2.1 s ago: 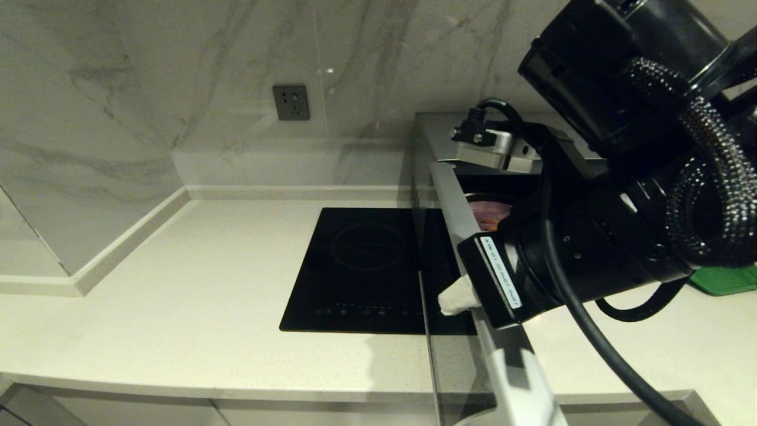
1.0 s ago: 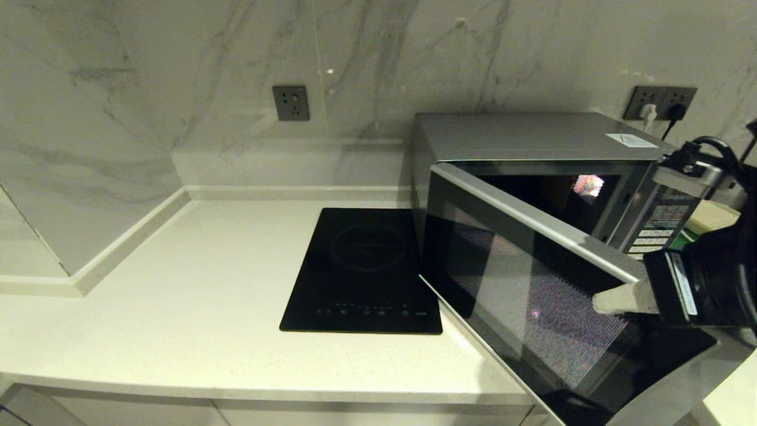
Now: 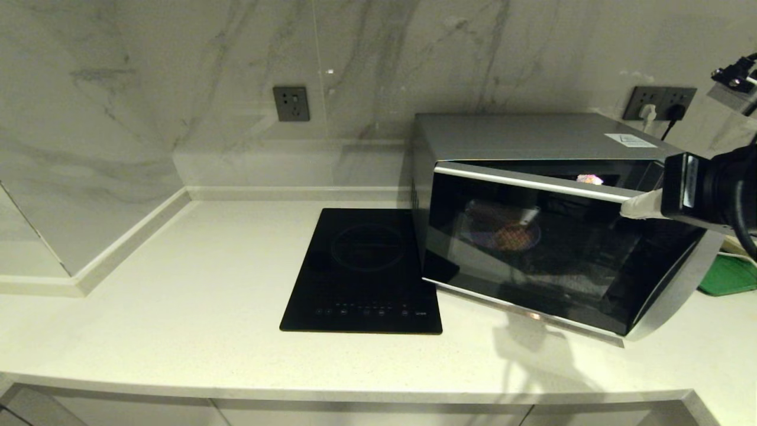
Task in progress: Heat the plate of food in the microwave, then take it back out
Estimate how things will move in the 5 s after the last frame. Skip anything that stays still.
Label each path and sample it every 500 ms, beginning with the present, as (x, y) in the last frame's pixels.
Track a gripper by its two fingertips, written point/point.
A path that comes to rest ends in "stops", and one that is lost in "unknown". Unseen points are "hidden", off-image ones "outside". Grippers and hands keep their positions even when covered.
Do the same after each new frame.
microwave door with dark glass and silver handle: (568, 248) (561, 242) (555, 235) (549, 228) (546, 226) stops
robot's right gripper: (620, 204)/(622, 205) (653, 204)/(655, 205) (642, 201)/(643, 201) (638, 187)/(639, 187) (634, 187)/(635, 188) (632, 181)/(634, 182) (627, 182)/(629, 183) (654, 189)/(656, 190) (724, 259)/(725, 260) (680, 283)/(680, 285) (674, 290)/(674, 291)

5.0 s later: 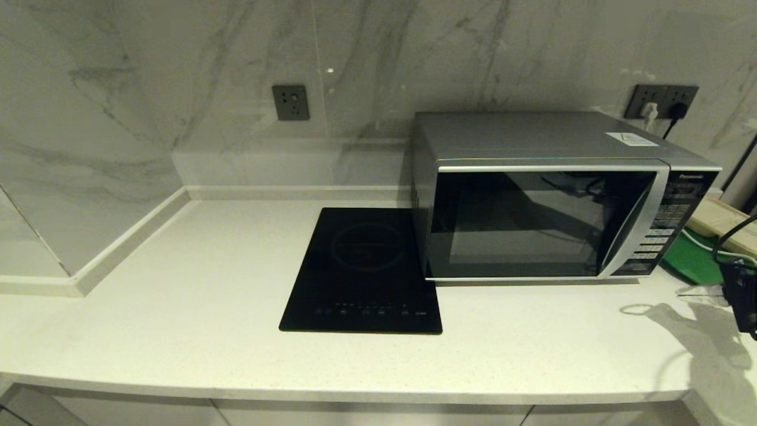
robot's right gripper: (674, 290)/(674, 291) (659, 276)/(659, 277) (647, 274)/(648, 275) (636, 273)/(636, 274) (636, 273)/(636, 274) (637, 270)/(637, 271) (637, 267)/(638, 268) (637, 270)/(637, 272) (662, 268)/(662, 269) (707, 229)/(708, 230) outside

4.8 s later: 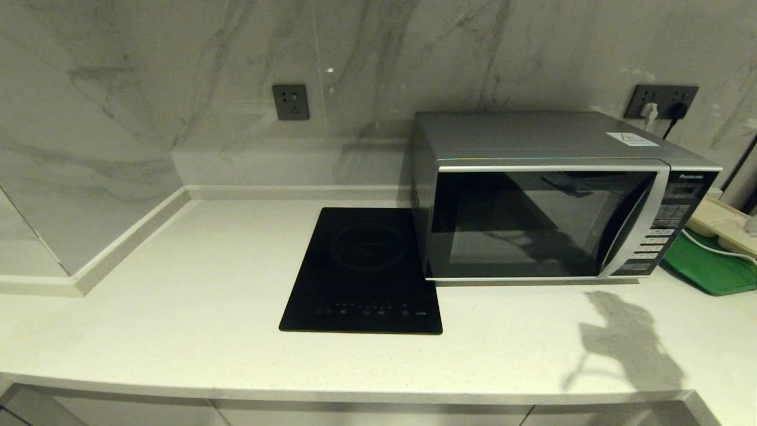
robot's right gripper: (741, 225)/(742, 226) outside outside outside outside outside outside outside outside outside outside

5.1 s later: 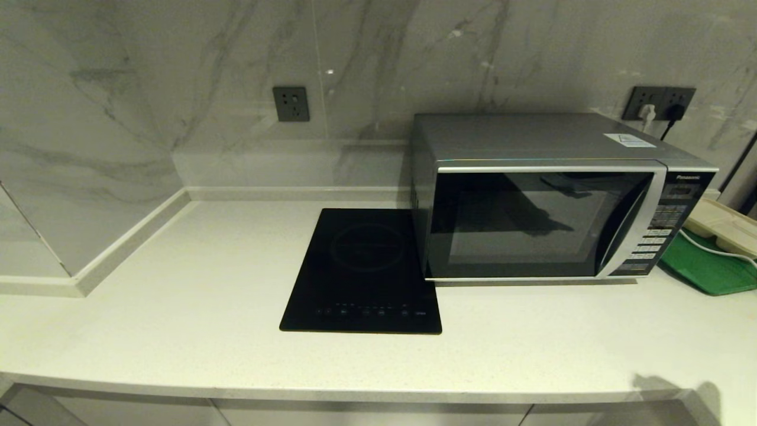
microwave door with dark glass and silver handle: (543, 222) (543, 222) (543, 222) (543, 222) (543, 222) (543, 222) (543, 222) (543, 222) (545, 222) (552, 225) (557, 230)
robot's right gripper: outside outside (715, 247)/(751, 251) (655, 236)/(717, 243) (622, 228)/(684, 236) (613, 227)/(675, 236) (619, 228)/(681, 237) (617, 229)/(677, 239) (633, 234)/(693, 249) (640, 240)/(704, 258) (631, 249)/(701, 266)

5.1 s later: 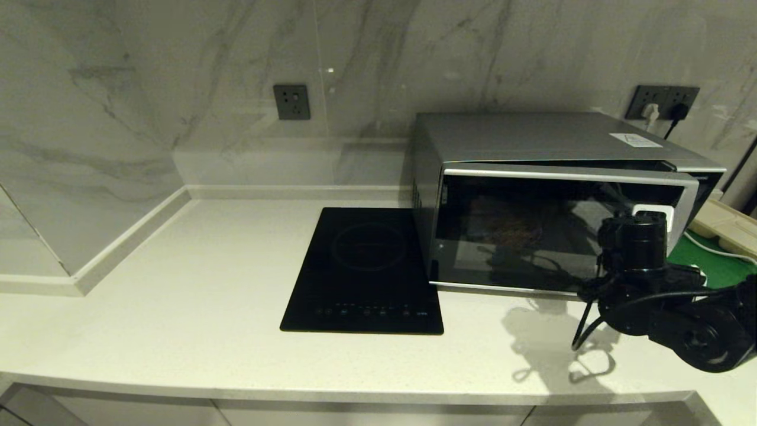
microwave door with dark glass and silver handle: (558, 232) (557, 232) (557, 232) (556, 232) (556, 232) (557, 232) (559, 234) (566, 240) (572, 246) (582, 266) (580, 298)
robot's right gripper: (612, 251)/(683, 265) (606, 269)/(662, 271) (712, 195)/(714, 195) (671, 147)/(672, 149) (613, 151)/(614, 152) (633, 146)/(634, 147) (627, 152)/(628, 153) (626, 164)/(627, 165) (636, 168)/(637, 169) (655, 197)/(656, 198) (677, 215)/(679, 215)

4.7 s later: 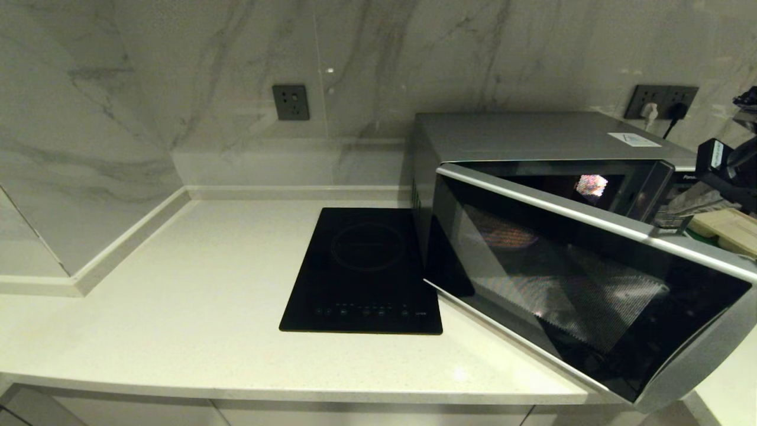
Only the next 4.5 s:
microwave door with dark glass and silver handle: (589, 283) (570, 307) (541, 314) (496, 317) (472, 317) stops
robot's right gripper: (664, 207)/(666, 208) (684, 227)/(686, 228) (676, 253)/(678, 254) (675, 260)/(677, 262) (574, 245)/(576, 246) (520, 216)/(535, 229) (511, 222)/(538, 249) (510, 229)/(541, 261) (508, 232)/(539, 264) (505, 235)/(537, 267)

